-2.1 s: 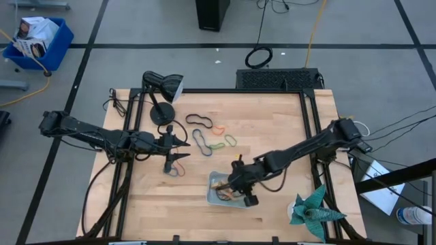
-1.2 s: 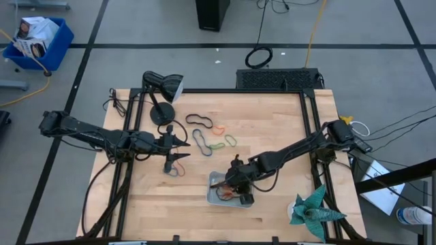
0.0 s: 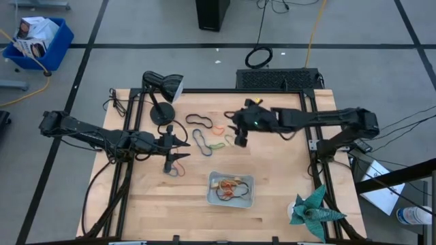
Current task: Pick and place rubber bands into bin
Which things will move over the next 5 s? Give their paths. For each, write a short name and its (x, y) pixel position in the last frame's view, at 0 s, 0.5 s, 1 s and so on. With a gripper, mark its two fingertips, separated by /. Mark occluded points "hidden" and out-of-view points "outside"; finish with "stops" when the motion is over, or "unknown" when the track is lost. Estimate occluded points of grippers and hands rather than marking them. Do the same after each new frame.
thin light green rubber band: (230, 140) (230, 140) hidden (230, 140) hidden hidden hidden (241, 132) (240, 165) (236, 184) (236, 190)
robot's right gripper: (228, 124)/(231, 117) (229, 126)/(231, 120) (228, 135)/(230, 129) (229, 136)/(232, 130) (234, 138)/(235, 134) (231, 134)/(231, 134) (230, 121)/(230, 121) (243, 121)/(243, 121) (238, 159)/(238, 159) (230, 184)/(229, 184) (228, 187)/(228, 187)

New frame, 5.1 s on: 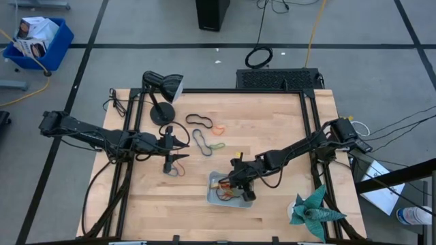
robot's right gripper: (228, 187)/(228, 187) (228, 186)/(228, 185) (228, 188)/(227, 182) (236, 176)/(233, 168) (234, 159)/(232, 151) (218, 146)/(217, 140) (219, 147)/(219, 142) (218, 149)/(218, 145) (219, 146)/(219, 142) (221, 146)/(221, 142) (222, 146)/(222, 145)

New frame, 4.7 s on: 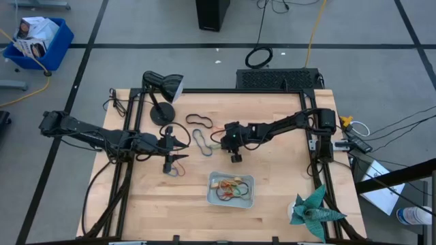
wide green rubber band: (217, 146) (217, 146) (217, 142) (220, 141) (234, 155) (230, 170) (225, 185) stops
robot's right gripper: (222, 146)/(221, 143) (222, 144)/(222, 144) (221, 142)/(221, 142) (221, 136)/(221, 136) (242, 151)/(242, 151) (232, 182)/(232, 182) (229, 187)/(229, 187) (229, 188)/(229, 188) (229, 189)/(228, 186) (228, 174)/(226, 167) (232, 159)/(230, 152)

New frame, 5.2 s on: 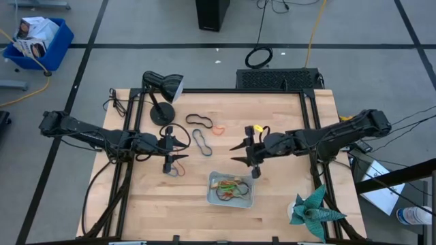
light orange rubber band: (219, 130) (219, 130) (219, 130) (219, 130) (219, 130) (219, 130) (219, 128) (223, 130) (237, 145) (239, 169) (236, 176)
robot's right gripper: (231, 155)/(231, 148) (235, 139)/(235, 132) (221, 117)/(224, 111) (220, 123)/(222, 119) (219, 128)/(222, 124) (221, 128)/(222, 127) (221, 127)/(221, 127) (223, 121)/(223, 121) (243, 135)/(243, 135) (235, 165)/(235, 165) (235, 178)/(235, 178)

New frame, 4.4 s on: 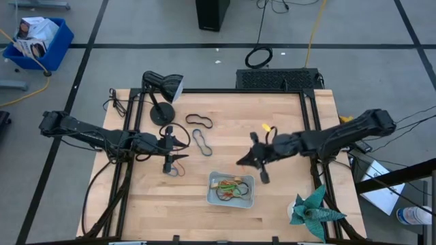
light orange rubber band: (239, 167) (236, 174) (234, 181) stops
robot's right gripper: (237, 160)/(237, 160) (234, 175)/(234, 175) (234, 179)/(234, 179) (235, 182)/(235, 182) (236, 183)/(235, 181) (238, 184)/(237, 181) (254, 163)/(251, 156) (268, 147)/(267, 141) (277, 145)/(276, 139) (281, 136)/(281, 131) (275, 139)/(276, 134)

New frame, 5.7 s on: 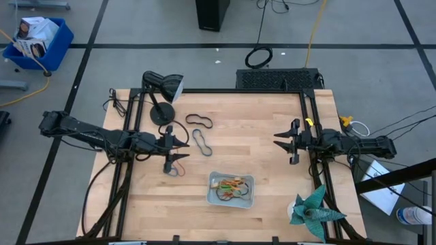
long blue rubber band: (202, 142) (202, 142) (202, 142) (202, 142) (202, 142) hidden hidden hidden (204, 145) (200, 152) (219, 169)
robot's left gripper: (190, 146)/(190, 155) (190, 144)/(191, 153) (193, 140)/(193, 149) (198, 139)/(197, 148) (202, 146)/(201, 153) (206, 152)/(204, 159) (205, 153)/(204, 159) (206, 154)/(206, 154) (206, 143)/(206, 143) (205, 149)/(205, 149) (222, 173)/(221, 173)

